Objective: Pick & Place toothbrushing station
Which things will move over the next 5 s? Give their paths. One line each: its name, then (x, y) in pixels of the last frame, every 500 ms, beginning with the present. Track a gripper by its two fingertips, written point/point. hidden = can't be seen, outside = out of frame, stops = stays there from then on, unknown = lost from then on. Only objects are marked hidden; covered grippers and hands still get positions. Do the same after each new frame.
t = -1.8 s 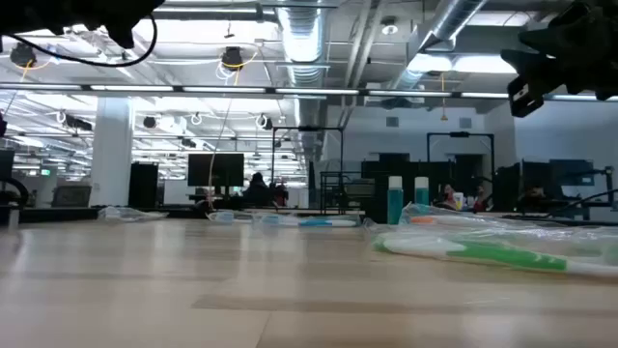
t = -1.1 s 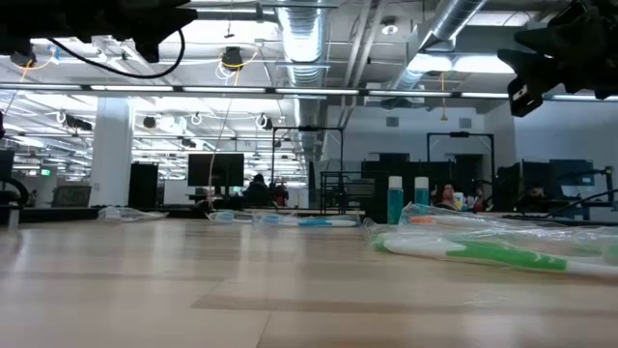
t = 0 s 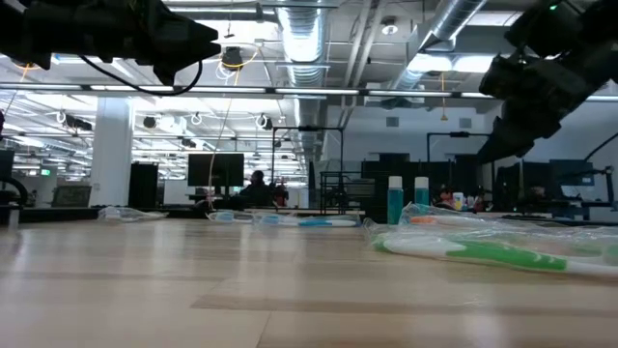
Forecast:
wrapped blue and white toothbrush: (498, 220) (498, 220) (498, 220) (498, 220) (498, 220) (498, 220) (495, 217) (473, 181) (430, 135) (402, 104) (386, 87)
robot's left gripper: (222, 48)/(219, 36) (222, 47)/(219, 35) (222, 45)/(218, 33) (222, 45)/(218, 32) (222, 45)/(218, 32) (222, 45)/(218, 33) (221, 45)/(218, 32) (221, 46)/(218, 31) (225, 52)/(223, 35) (272, 65)/(272, 47) (326, 72)/(327, 52)
robot's right gripper: (478, 159)/(476, 162) (514, 181)/(509, 185) (561, 206)/(555, 210) (575, 209)/(567, 213) (571, 204)/(557, 212) (583, 248)/(562, 252) (557, 229)/(556, 230) (505, 181)/(505, 181) (454, 133)/(454, 133) (423, 104)/(423, 104) (410, 82)/(410, 82)

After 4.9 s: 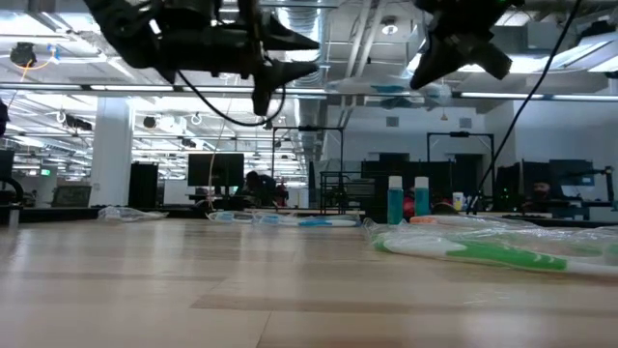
wrapped blue and white toothbrush: (388, 89) (374, 73) (362, 62) (354, 65) (347, 67) (346, 67) (346, 62) (347, 57) (348, 52) (346, 47) (345, 44)
robot's left gripper: (321, 68)/(321, 49) (343, 65)/(342, 43) (340, 70)/(340, 47) (338, 68)/(338, 43) (333, 84)/(334, 62) (333, 79)/(333, 74) (335, 81)/(335, 80) (335, 86)/(335, 85) (340, 75)/(340, 75) (342, 65)/(342, 64) (343, 59)/(343, 59)
robot's right gripper: (412, 87)/(412, 87) (403, 68)/(403, 68) (393, 59)/(393, 59) (375, 75)/(375, 75) (370, 59)/(370, 59) (368, 57)/(368, 57) (370, 57)/(369, 56) (387, 36)/(383, 22) (393, 16)/(394, 20) (390, 28)/(390, 35) (384, 26)/(381, 34)

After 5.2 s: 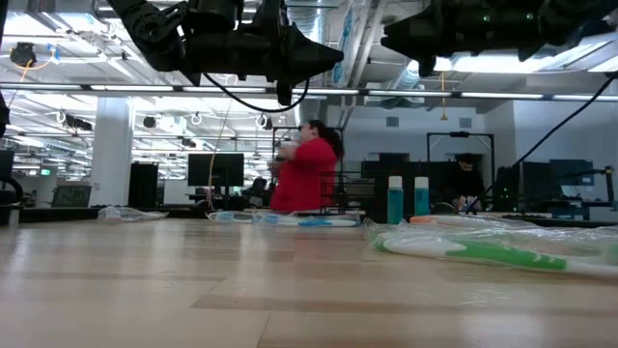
wrapped blue and white toothbrush: (345, 43) (345, 43) (345, 44) (345, 44) (345, 44) (344, 45) (343, 48) (343, 52) (348, 59) (354, 69) (361, 78)
robot's left gripper: (343, 59)/(343, 58) (343, 58)/(343, 58) (343, 59)/(343, 58) (343, 59)/(343, 59) (342, 64)/(342, 64) (341, 68)/(342, 66) (341, 70)/(342, 66) (340, 71)/(342, 66) (334, 66)/(338, 53) (304, 57)/(306, 43) (304, 57)/(306, 43)
robot's right gripper: (384, 30)/(380, 40) (373, 20)/(368, 30) (359, 11)/(355, 21) outside/(347, 6) (349, 0)/(346, 10) (348, 5)/(347, 6) (347, 8)/(347, 8) (347, 11)/(347, 11) (348, 14)/(347, 14) (353, 31)/(353, 31) (361, 53)/(361, 53)

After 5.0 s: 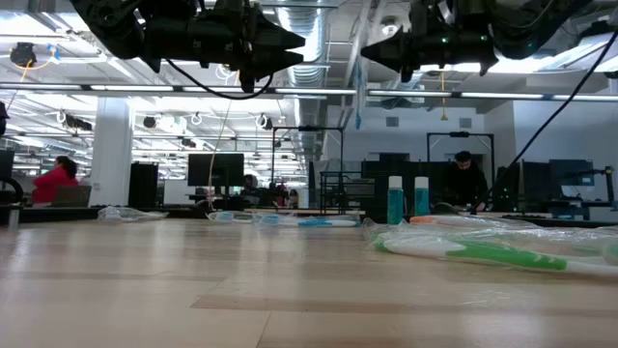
wrapped blue and white toothbrush: (361, 78) (372, 101) (380, 107) (384, 121) (385, 138) (383, 152) (381, 164) stops
robot's right gripper: (361, 53)/(361, 53) (372, 76)/(372, 76) (380, 85)/(380, 85) (379, 100)/(379, 100) (384, 115)/(384, 115) (379, 136)/(379, 136) (377, 148)/(377, 148) (378, 151)/(378, 151) (379, 147)/(381, 151) (383, 140)/(386, 143) (384, 141)/(386, 145)

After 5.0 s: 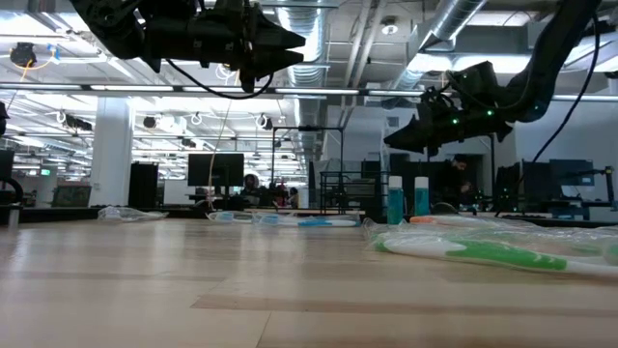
robot's right gripper: (384, 141)/(386, 145) (387, 146)/(390, 152) (397, 150)/(400, 156) (416, 159)/(417, 164) (418, 168)/(418, 172) (421, 173)/(421, 177) (426, 178)/(427, 182) (425, 176)/(426, 180) (426, 162)/(425, 164) (431, 155)/(435, 160) (427, 168)/(435, 174)

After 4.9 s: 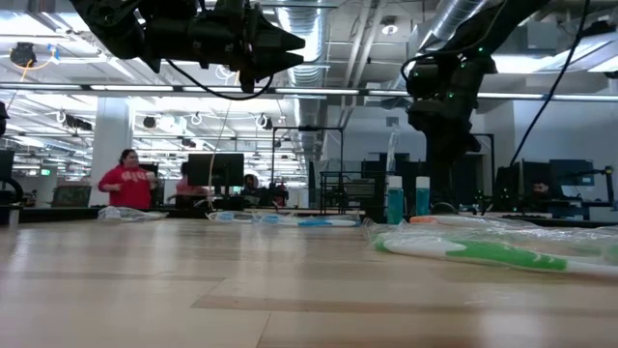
robot's right gripper: (429, 170)/(437, 176) (425, 166)/(433, 172) (418, 160)/(431, 168) (418, 162)/(435, 170) (418, 164)/(433, 171) (416, 182)/(432, 188) (410, 196)/(426, 201) (413, 197)/(426, 201) (417, 198)/(424, 200) (419, 198)/(425, 200) (417, 185)/(423, 187)

